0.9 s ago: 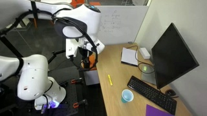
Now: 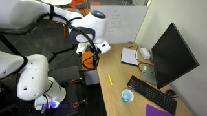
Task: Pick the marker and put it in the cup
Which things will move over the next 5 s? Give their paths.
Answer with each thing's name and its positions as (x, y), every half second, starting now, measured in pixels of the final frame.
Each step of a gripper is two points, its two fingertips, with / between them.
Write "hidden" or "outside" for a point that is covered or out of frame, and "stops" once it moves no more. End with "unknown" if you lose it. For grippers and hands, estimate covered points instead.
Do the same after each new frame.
yellow marker: (110, 80) (110, 80) (110, 80) (110, 80) (110, 80) (110, 80) (110, 80) (111, 80) (114, 80) (118, 79) (122, 78)
gripper: (95, 65)/(96, 56) (108, 70)/(111, 62) (111, 77)/(117, 72) (111, 79)/(119, 76) (111, 79)/(119, 77) (110, 81)/(118, 79) (108, 82)/(116, 80) (110, 82)/(113, 81) (115, 81)/(116, 81) (125, 81)/(127, 80) (124, 78)/(126, 77)

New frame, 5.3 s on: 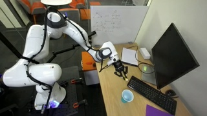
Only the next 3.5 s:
yellow marker: (125, 78) (127, 80) (129, 83) (130, 87) (130, 90) (130, 93) (126, 98) (125, 99)
gripper: (125, 79)/(127, 78) (126, 80)/(128, 79) (129, 83)/(132, 82) (131, 88)/(134, 88) (131, 90)/(133, 90) (130, 93)/(133, 93) (128, 92)/(136, 92) (126, 88)/(137, 88)

